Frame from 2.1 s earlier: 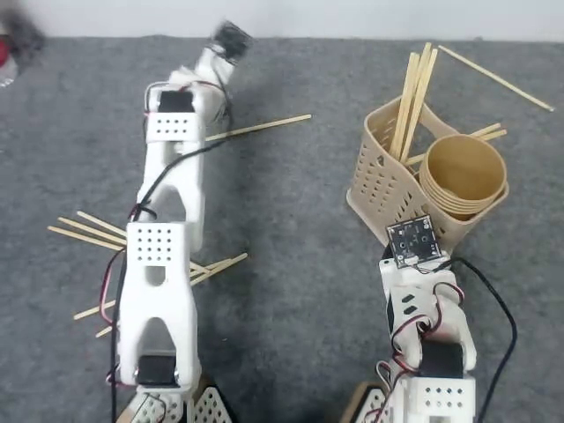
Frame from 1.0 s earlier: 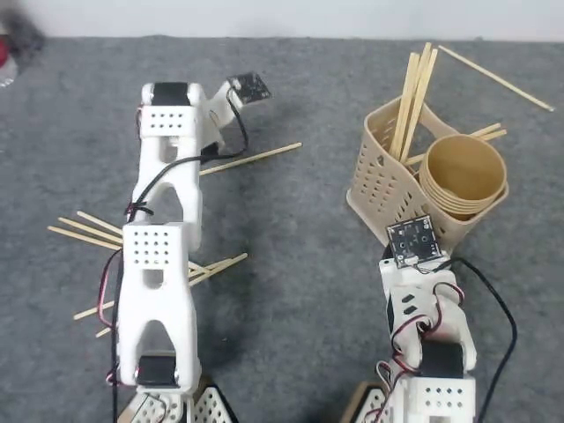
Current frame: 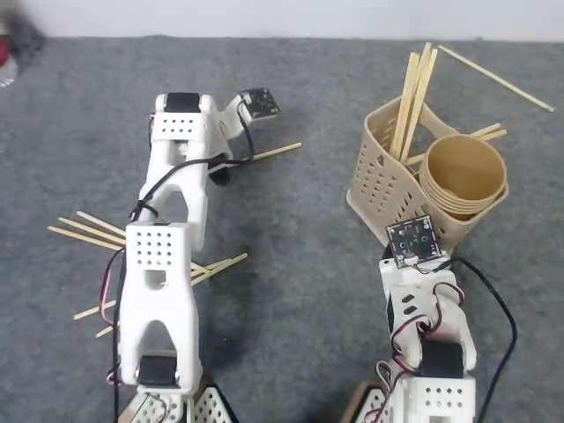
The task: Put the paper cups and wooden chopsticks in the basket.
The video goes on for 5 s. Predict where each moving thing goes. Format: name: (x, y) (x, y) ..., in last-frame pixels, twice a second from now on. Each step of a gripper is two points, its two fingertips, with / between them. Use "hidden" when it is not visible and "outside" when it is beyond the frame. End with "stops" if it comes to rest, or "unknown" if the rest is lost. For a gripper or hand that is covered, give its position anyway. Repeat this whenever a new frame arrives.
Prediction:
wooden chopstick: (234, 164) (236, 161) (236, 160) (236, 160) (236, 160) (239, 171) (239, 185) (246, 211) (251, 180) (255, 150) (293, 119)
left gripper: (197, 161)/(221, 183) (196, 155)/(214, 170) (194, 130)/(211, 144) (189, 123)/(213, 144) (189, 141)/(214, 160) (185, 153)/(208, 171) (194, 169)/(212, 186) (200, 183)/(217, 203) (208, 168)/(221, 185) (216, 153)/(224, 167) (263, 128)/(269, 139)
right gripper: (389, 244)/(407, 240) (387, 245)/(404, 241) (385, 249)/(403, 245) (370, 261)/(386, 254) (353, 271)/(368, 263) (353, 270)/(368, 261) (353, 270)/(368, 261) (352, 274)/(368, 265) stops

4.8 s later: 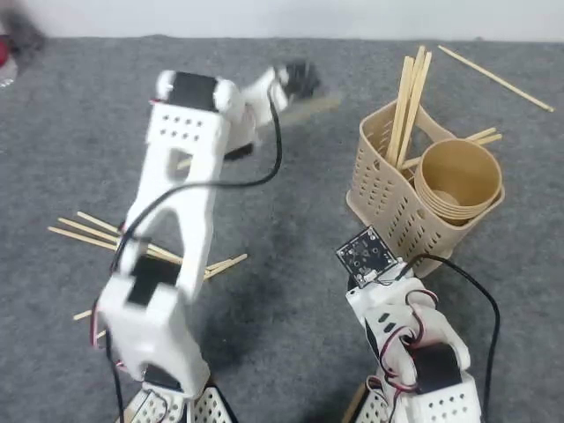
wooden chopstick: (258, 132) (345, 99) (416, 88) (419, 152) (420, 152) (420, 152) (420, 152) (419, 151) (421, 150) (429, 148) (417, 150)
left gripper: (220, 144)/(227, 156) (326, 105)/(333, 113) (408, 79)/(421, 87) (358, 94)/(395, 110) (187, 85)/(233, 88) (145, 176)/(180, 168) (119, 204)/(152, 190) (123, 203)/(157, 190) (129, 202)/(163, 190) stops
right gripper: (352, 276)/(367, 267) (354, 275)/(369, 266) (356, 274)/(371, 265) (357, 272)/(373, 264) (388, 262)/(404, 256) (514, 239)/(530, 241) outside outside (546, 63)/(562, 48) outside outside

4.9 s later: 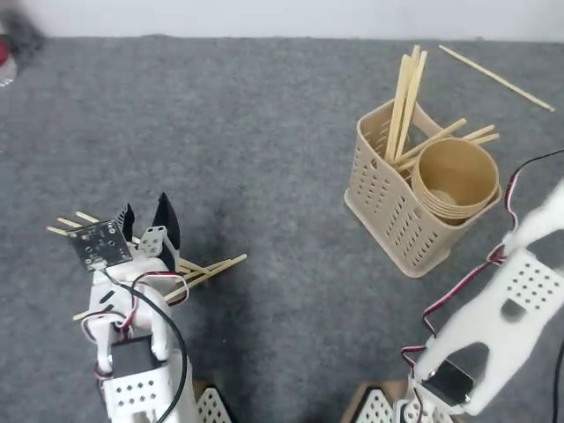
wooden chopstick: (496, 78) (496, 78) (496, 78) (496, 78) (496, 78) (496, 78) (496, 78) (499, 80) (512, 86) hidden (243, 238)
wooden chopstick: (144, 242) (144, 242) (144, 242) (144, 242) (144, 242) (144, 242) (144, 242) (144, 242) (144, 242) (144, 242) (129, 258)
left gripper: (129, 203)/(164, 192) (129, 204)/(164, 194) (130, 205)/(165, 194) (132, 208)/(166, 197) (129, 216)/(162, 205) (129, 216)/(162, 205) (141, 240)/(172, 230) (152, 270)/(178, 263) (153, 275)/(178, 271) stops
right gripper: outside outside (539, 113)/(557, 111) (469, 229)/(484, 231) (449, 246)/(462, 247) (420, 287)/(432, 287) (414, 292)/(428, 292) stops

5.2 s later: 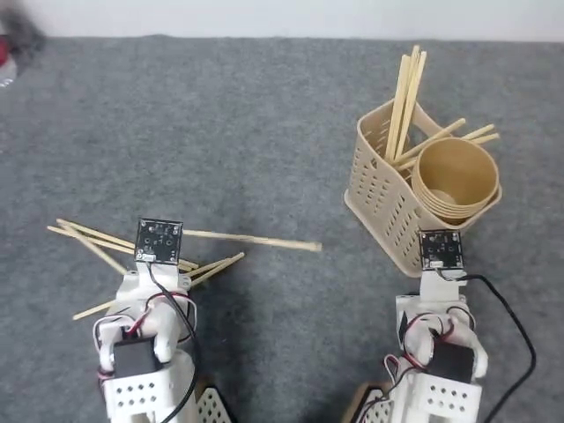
wooden chopstick: (243, 238) (244, 240) (244, 240) (244, 240) (244, 240) (244, 240) (244, 240) (244, 240) (244, 240) (247, 234) (239, 199)
wooden chopstick: (119, 268) (100, 291) (100, 291) (100, 291) (100, 291) (100, 291) (100, 291) hidden hidden hidden hidden
left gripper: (153, 277)/(178, 274) (153, 277)/(178, 274) (147, 277)/(171, 274) (137, 278)/(161, 274) (137, 278)/(161, 274) (137, 278)/(161, 274) (130, 280)/(154, 275) (94, 289)/(116, 280) (79, 293)/(100, 282) stops
right gripper: (412, 293)/(426, 293) (412, 293)/(426, 293) (406, 293)/(420, 292) (391, 291)/(406, 288) (389, 274)/(403, 271) (399, 234)/(413, 230) (310, 231)/(323, 213) (272, 240)/(275, 221) (257, 244)/(257, 230) (259, 238)/(259, 230) (258, 205)/(259, 198)

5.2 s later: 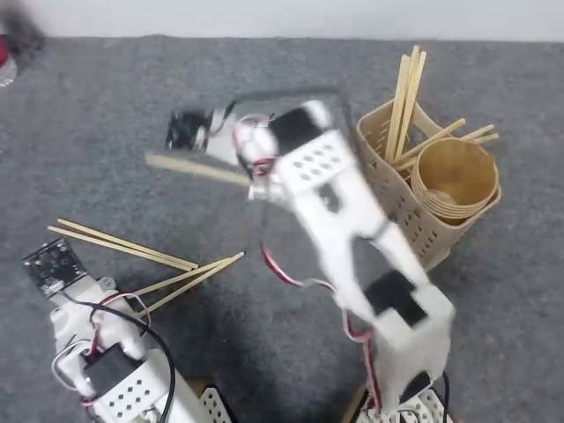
wooden chopstick: (233, 178) (330, 115) (388, 66) (392, 84) (385, 100) (381, 103) stops
wooden chopstick: (128, 243) (128, 243) (128, 243) (128, 243) (128, 243) (128, 243) (128, 243) (128, 243) (130, 242) (141, 236) (193, 85)
wooden chopstick: (119, 249) (119, 249) (119, 249) (119, 249) (119, 249) (119, 249) (119, 249) (119, 249) (121, 247) (131, 240) (183, 85)
left gripper: (79, 293)/(100, 282) (80, 293)/(101, 282) (80, 293)/(101, 282) (85, 290)/(106, 280) (85, 290)/(106, 280) (63, 300)/(82, 286) outside outside outside outside outside
right gripper: (256, 186)/(257, 179) (325, 117)/(335, 112) (381, 61)/(391, 58) (392, 68)/(414, 68) (397, 80)/(429, 81) (349, 89)/(379, 78) (231, 210)/(240, 188) (185, 254)/(189, 233) (168, 265)/(171, 247) (181, 245)/(181, 234) (232, 121)/(237, 108)

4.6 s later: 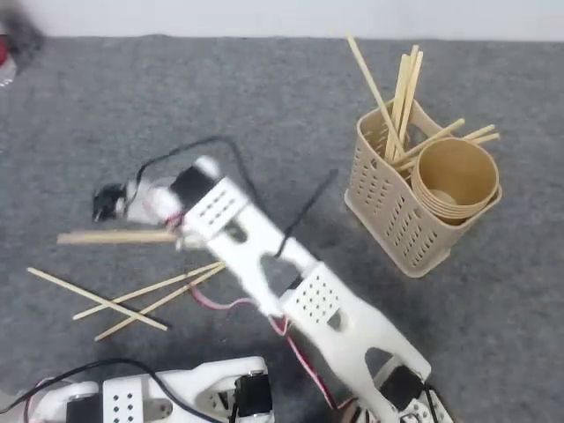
wooden chopstick: (381, 103) (381, 103) hidden (381, 103) (381, 103) (381, 103) (365, 110) (350, 118) stops
wooden chopstick: (143, 234) (205, 48) (351, 51) (360, 62) (384, 57) (396, 66) (395, 75) (395, 85) stops
wooden chopstick: (133, 239) (196, 47) (345, 49) (354, 58) (378, 53) (390, 71) (389, 95) (387, 119) (387, 123) stops
right gripper: (183, 241)/(183, 232) (244, 91)/(250, 78) (333, 48)/(351, 44) (346, 84)/(368, 78) (371, 59)/(388, 57) (383, 71)/(399, 71) (387, 87)/(410, 86) (391, 103)/(421, 101) (367, 97)/(397, 90) (324, 110)/(351, 97) (323, 109)/(349, 97)

